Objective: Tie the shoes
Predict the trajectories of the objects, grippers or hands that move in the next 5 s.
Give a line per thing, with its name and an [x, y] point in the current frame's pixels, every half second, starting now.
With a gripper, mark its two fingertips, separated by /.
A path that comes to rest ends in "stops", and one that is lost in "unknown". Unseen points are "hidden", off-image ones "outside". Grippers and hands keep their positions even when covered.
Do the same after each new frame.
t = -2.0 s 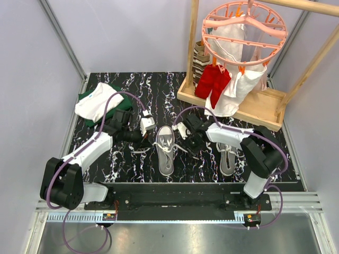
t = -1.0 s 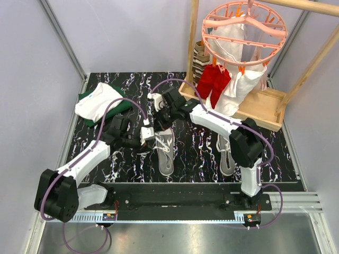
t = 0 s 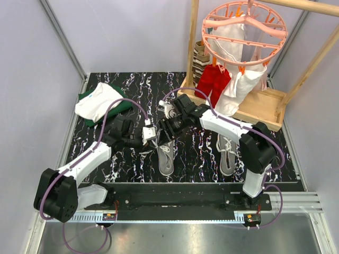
robot's left gripper: [156, 148]/[156, 148] [158, 149]/[158, 149] [158, 149]/[158, 149] [158, 148]/[158, 148] [159, 147]/[159, 147] [159, 148]/[159, 149] [150, 135]/[153, 142] [151, 134]/[149, 143] [153, 135]/[150, 142] [152, 142]/[152, 142] [145, 147]/[145, 147]

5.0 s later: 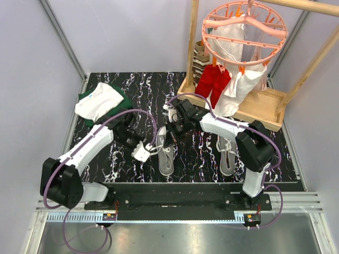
robot's left gripper: [146, 148]/[146, 148] [164, 162]/[164, 162] [179, 158]/[179, 161] [160, 139]/[161, 144] [161, 143]/[161, 147] [165, 144]/[165, 145] [164, 146]/[165, 148] [165, 146]/[166, 148] [165, 146]/[165, 146] [162, 143]/[162, 143] [161, 140]/[161, 140]
robot's right gripper: [165, 147]/[165, 147] [165, 147]/[165, 147] [165, 147]/[165, 147] [165, 148]/[165, 148] [165, 147]/[165, 147] [166, 147]/[166, 147] [166, 146]/[166, 146] [166, 146]/[166, 146] [166, 147]/[168, 146] stops

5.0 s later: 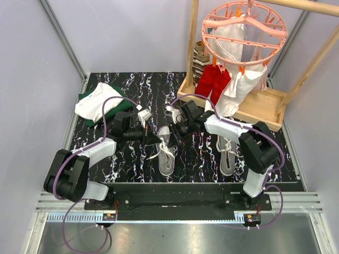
robot's left gripper: [161, 141]/[161, 141] [161, 140]/[161, 140] [161, 140]/[161, 140] [161, 140]/[161, 140] [159, 143]/[159, 143] [156, 143]/[157, 143] [152, 139]/[155, 143] [159, 149]/[161, 153] [162, 148]/[163, 150] [163, 152]/[163, 155] [164, 149]/[164, 152]
robot's right gripper: [169, 147]/[170, 146] [168, 148]/[171, 146] [168, 154]/[170, 152] [170, 153]/[171, 152] [172, 151]/[172, 151] [171, 153]/[171, 153] [169, 154]/[169, 154] [168, 153]/[168, 153] [170, 155]/[170, 155] stops

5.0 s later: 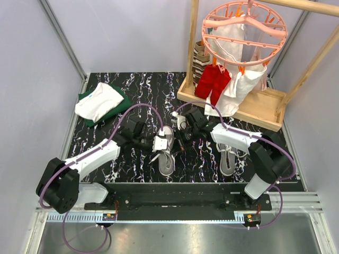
robot's right gripper: [171, 153]/[171, 153] [171, 154]/[171, 154] [171, 154]/[171, 154] [171, 154]/[171, 154] [170, 145]/[172, 144] [170, 146]/[172, 146] [168, 147]/[170, 146] stops

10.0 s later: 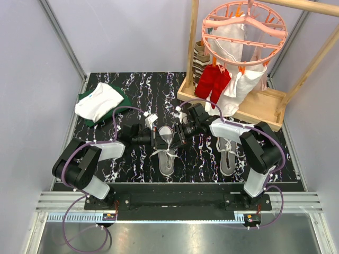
robot's left gripper: [171, 147]/[171, 147] [169, 147]/[169, 147] [159, 144]/[163, 146] [159, 143]/[164, 144] [165, 143]/[165, 143] [161, 142]/[161, 142] [159, 142]/[159, 142] [158, 142]/[158, 142] [158, 143]/[159, 144] [147, 140]/[149, 145] [153, 149]/[153, 153]
robot's right gripper: [170, 148]/[171, 148] [170, 148]/[170, 148] [171, 147]/[171, 147] [169, 148]/[169, 148] [170, 148]/[170, 148] [173, 150]/[173, 150] [177, 152]/[177, 152] [179, 153]/[179, 153] [180, 153]/[180, 153] [178, 154]/[178, 154] [176, 154]/[179, 154]

